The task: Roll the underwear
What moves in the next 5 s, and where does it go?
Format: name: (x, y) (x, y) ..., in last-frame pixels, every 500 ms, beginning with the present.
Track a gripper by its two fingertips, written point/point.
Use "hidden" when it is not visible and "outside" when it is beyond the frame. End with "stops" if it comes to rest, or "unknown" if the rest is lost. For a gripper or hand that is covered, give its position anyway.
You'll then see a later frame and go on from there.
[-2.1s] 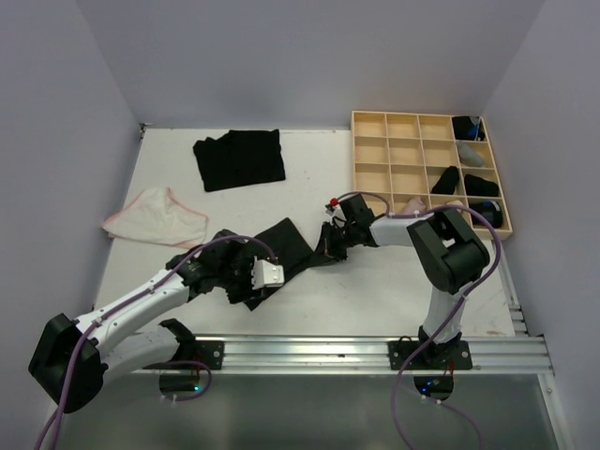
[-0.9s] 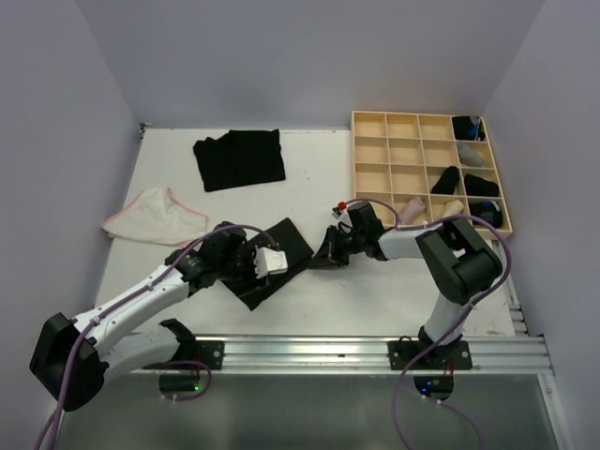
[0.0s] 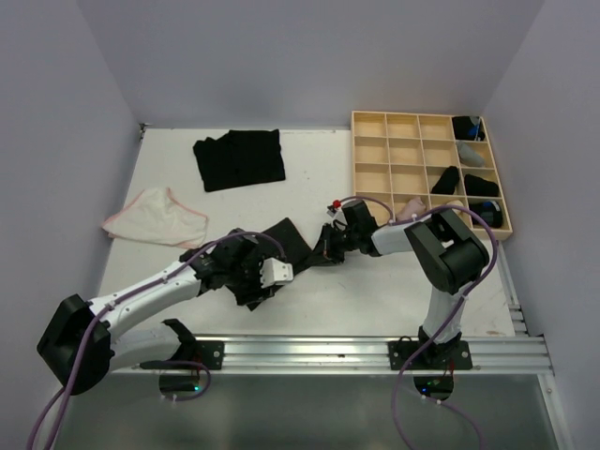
robot's left gripper: (260, 279)/(261, 299) (250, 293)/(250, 293) (247, 274)/(248, 291) (216, 259)/(219, 276) (216, 265)/(217, 276) (211, 265)/(211, 265) (210, 258)/(207, 276) (224, 238)/(226, 258) (234, 250)/(237, 270) (229, 257)/(233, 277) (229, 256)/(233, 276)
robot's right gripper: (306, 263)/(306, 263) (307, 263)/(307, 263) (307, 263)/(307, 263) (307, 264)/(307, 264) (307, 264)/(307, 264) (308, 265)/(309, 265) (311, 268)/(312, 268) (309, 254)/(318, 255) (310, 259)/(317, 260) (309, 253)/(313, 255) (312, 257)/(312, 257)

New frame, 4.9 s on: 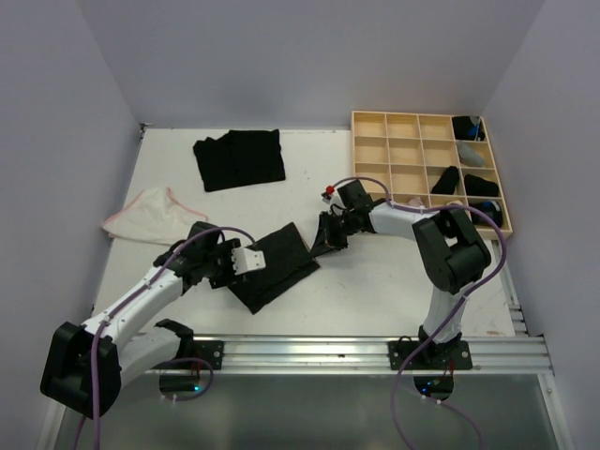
robot's left gripper: (229, 256)/(233, 276) (229, 256)/(233, 276) (239, 251)/(242, 269) (251, 295)/(250, 304) (250, 279)/(250, 295) (249, 274)/(252, 287) (252, 252)/(255, 264) (231, 257)/(233, 260) (222, 239)/(227, 247) (219, 261)/(221, 264) (216, 241)/(221, 248)
robot's right gripper: (310, 255)/(311, 255) (316, 259)/(316, 259) (319, 271)/(319, 271) (320, 265)/(325, 265) (297, 249)/(300, 248) (301, 278)/(304, 278) (283, 223)/(287, 223) (289, 243)/(292, 243) (293, 225)/(296, 225) (292, 259)/(295, 260) (301, 257)/(304, 258)

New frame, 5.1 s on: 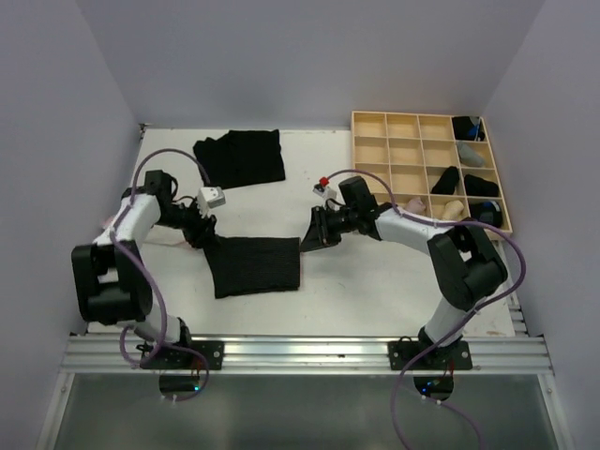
black underwear with thin orange trim: (254, 265) (259, 269) (267, 275) (270, 273) (271, 288) (271, 289) (270, 288) (269, 278) (269, 268) (268, 259) (268, 260)
robot's left gripper: (215, 232)/(220, 244) (222, 266)/(223, 284) (229, 269)/(230, 281) (241, 219)/(246, 231) (235, 248)/(238, 257) (259, 254)/(267, 267) (257, 263)/(268, 278) (278, 237)/(268, 258) (285, 184)/(277, 219) (194, 173)/(223, 203) (193, 177)/(224, 203)
robot's right gripper: (299, 249)/(302, 249) (281, 267)/(284, 267) (289, 281)/(292, 280) (299, 265)/(300, 265) (299, 288)/(302, 287) (336, 203)/(343, 202) (344, 212)/(351, 212) (366, 204)/(373, 203) (334, 202)/(340, 198) (270, 278)/(261, 251) (272, 290)/(261, 263)

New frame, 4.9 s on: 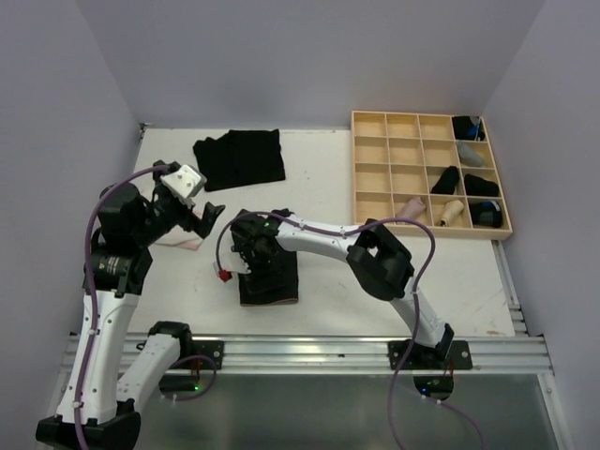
robot's left gripper: (193, 177)/(224, 204) (184, 173)/(218, 192) (175, 182)/(208, 193) (177, 182)/(210, 194) (174, 182)/(206, 193) (177, 194)/(203, 206) (229, 256)/(231, 262) (232, 271)/(234, 274) (238, 243)/(242, 252) (224, 228)/(233, 239) (233, 243)/(235, 246)
robot's right gripper: (272, 290)/(260, 263) (251, 285)/(261, 261) (245, 266)/(264, 249) (274, 270)/(279, 241) (273, 279)/(276, 250) (254, 269)/(275, 250) (293, 214)/(302, 210) (299, 250)/(302, 248) (304, 264)/(312, 261) (284, 255)/(291, 252) (279, 266)/(286, 264)

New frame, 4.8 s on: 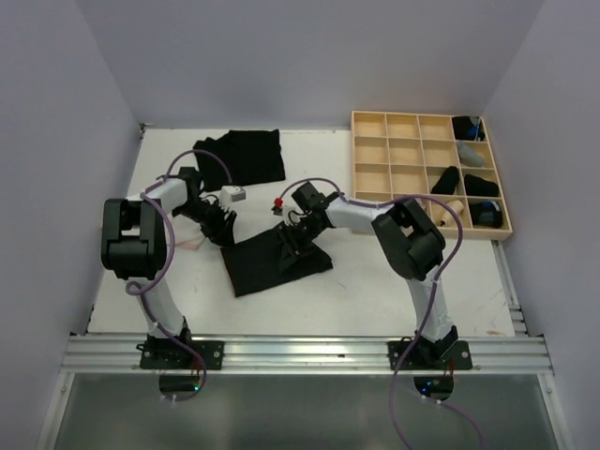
black underwear with thin orange trim: (277, 259) (270, 246) (268, 244) (263, 243) (259, 243) (261, 243) (269, 241) (271, 241) (273, 241) (278, 237) (282, 236)
robot's left gripper: (230, 240)/(235, 247) (232, 247)/(232, 247) (228, 239)/(228, 239) (229, 240)/(229, 240) (228, 239)/(228, 239) (242, 246)/(242, 246) (252, 268)/(252, 268) (255, 265)/(255, 265) (261, 254)/(261, 254) (264, 266)/(264, 266) (265, 265)/(269, 270)
robot's right gripper: (280, 270)/(287, 269) (281, 253)/(286, 249) (269, 246)/(276, 248) (247, 267)/(251, 269) (247, 267)/(251, 270) (248, 269)/(252, 272) (265, 255)/(269, 257) (275, 259)/(279, 262) (272, 257)/(276, 259) (273, 256)/(277, 258) (302, 205)/(309, 209)

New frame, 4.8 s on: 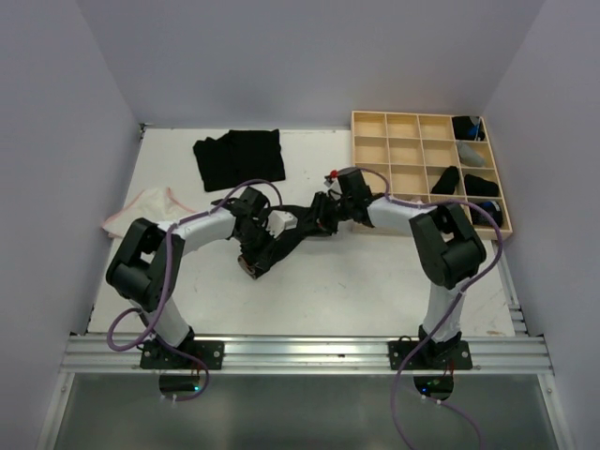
black underwear with thin orange trim: (281, 235) (282, 237) (283, 239) (283, 239) (280, 237) (280, 238) (280, 241) (278, 244) (278, 244) (277, 247) (275, 253)
robot's left gripper: (265, 265)/(267, 267) (265, 266)/(266, 268) (259, 267)/(259, 269) (242, 250)/(242, 252) (240, 246)/(239, 249) (241, 246)/(240, 249) (241, 246)/(240, 249) (241, 246)/(240, 249) (241, 245)/(240, 250) (241, 244)/(239, 250) (238, 252)/(235, 262)
robot's right gripper: (296, 230)/(301, 234) (289, 179)/(298, 181) (296, 194)/(307, 193) (305, 230)/(318, 227) (291, 213)/(303, 207) (280, 220)/(284, 219) (290, 225)/(292, 224) (307, 262)/(307, 260) (311, 246)/(312, 238) (292, 235)/(295, 232) (292, 259)/(294, 256)

